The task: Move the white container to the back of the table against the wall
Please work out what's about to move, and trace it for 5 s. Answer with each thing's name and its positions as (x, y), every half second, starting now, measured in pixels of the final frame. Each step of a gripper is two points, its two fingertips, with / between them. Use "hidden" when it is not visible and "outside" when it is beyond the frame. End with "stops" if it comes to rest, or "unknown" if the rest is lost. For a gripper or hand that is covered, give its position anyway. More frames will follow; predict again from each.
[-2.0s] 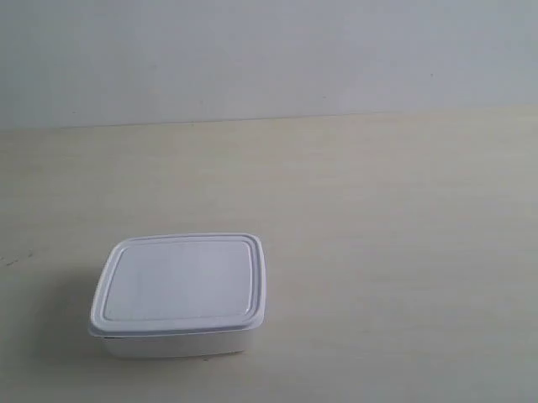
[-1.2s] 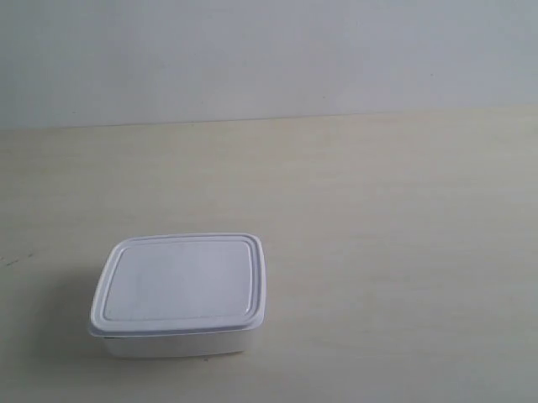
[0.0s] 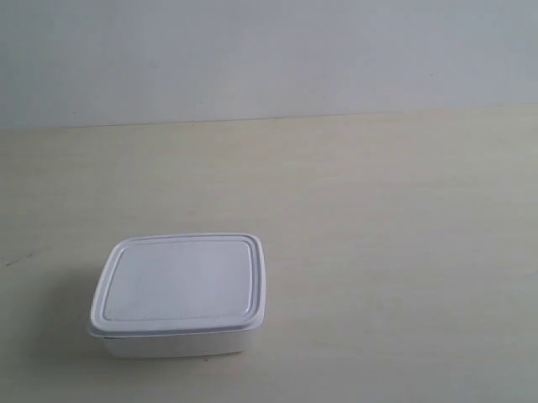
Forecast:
white lidded container: (178, 295) (178, 295) (178, 295) (178, 295) (178, 295) (178, 295) (178, 294) (179, 285) (180, 263) (180, 248) (181, 238)
robot's left gripper: outside outside outside outside (118, 298)/(119, 298) (144, 369)/(145, 370) (139, 364)/(140, 364) (133, 341)/(135, 341) (124, 312)/(126, 312) (133, 291)/(135, 291) (131, 279)/(132, 280)
robot's right gripper: outside outside (496, 201)/(497, 201) (434, 191)/(435, 191) (342, 303)/(343, 302) (289, 369)/(290, 368) (252, 359)/(253, 358) (231, 342)/(233, 341) (224, 316)/(225, 315) (225, 289)/(226, 289) (233, 282)/(234, 282)

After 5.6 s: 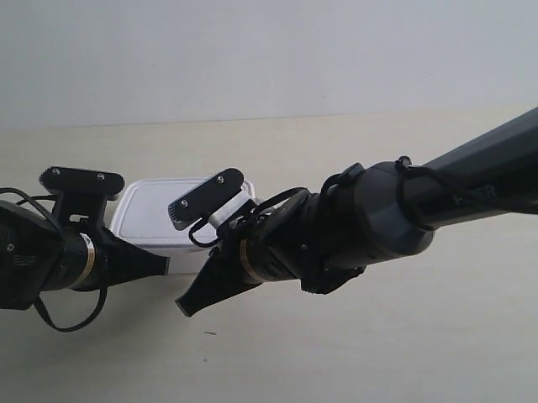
white lidded container: (183, 225) (194, 213) (204, 205) (210, 194) (223, 185) (226, 182) (226, 176) (225, 171) (225, 166) (225, 162) (226, 159)
robot's left gripper: (122, 261)/(123, 261) (137, 245)/(138, 245) (153, 236)/(154, 236) (146, 230)/(147, 230) (175, 230)/(177, 230) (186, 234)/(187, 234) (188, 211)/(189, 211) (188, 200)/(189, 201) (176, 197)/(177, 197) (190, 198)/(191, 198) (192, 187)/(193, 187)
robot's right gripper: (218, 263)/(219, 262) (219, 257)/(220, 256) (227, 244)/(228, 243) (239, 227)/(239, 226) (231, 218)/(231, 217) (238, 216)/(239, 215) (259, 208)/(259, 208) (257, 195)/(258, 194) (260, 189)/(261, 188) (260, 190)/(261, 189) (271, 192)/(272, 192)

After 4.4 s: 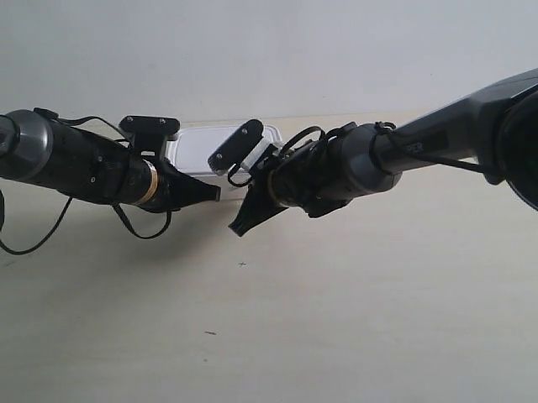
white lidded container: (224, 163) (226, 160) (228, 157) (230, 154) (227, 149) (229, 145) (231, 141) (234, 137) (236, 132) (237, 128) (238, 125)
robot's left gripper: (189, 198)/(190, 198) (192, 189)/(192, 190) (194, 187)/(195, 187) (199, 182)/(200, 182) (191, 174)/(192, 174) (195, 174)/(196, 174) (193, 171)/(194, 172) (197, 158)/(198, 158) (199, 158)/(200, 158) (200, 153)/(201, 153) (203, 153)/(204, 154)
robot's right gripper: (259, 190)/(259, 189) (271, 194)/(271, 193) (265, 176)/(266, 175) (254, 178)/(255, 177) (261, 172)/(262, 171) (259, 173)/(260, 172) (264, 167)/(265, 166) (267, 166)/(268, 165) (269, 159)/(269, 159) (267, 149)/(268, 148) (265, 146)/(266, 146)

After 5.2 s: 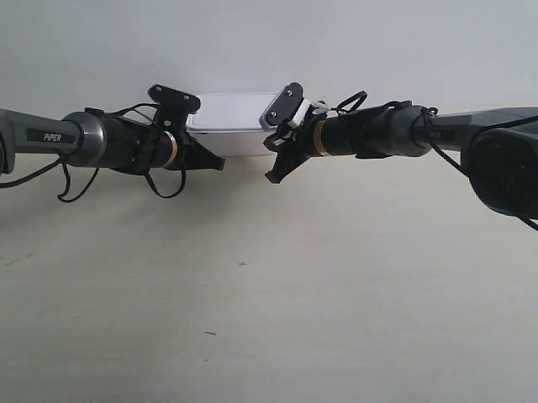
robot's left gripper: (196, 153)/(197, 153) (197, 149)/(198, 149) (195, 148)/(196, 148) (178, 148)/(178, 148) (151, 144)/(152, 144) (128, 129)/(129, 129) (67, 116)/(68, 116) outside outside outside outside
robot's right gripper: (267, 144)/(268, 143) (271, 143)/(271, 143) (271, 143)/(272, 143) (265, 151)/(266, 151) (279, 109)/(280, 109) (322, 86)/(323, 86) (391, 9)/(392, 9) outside outside outside outside

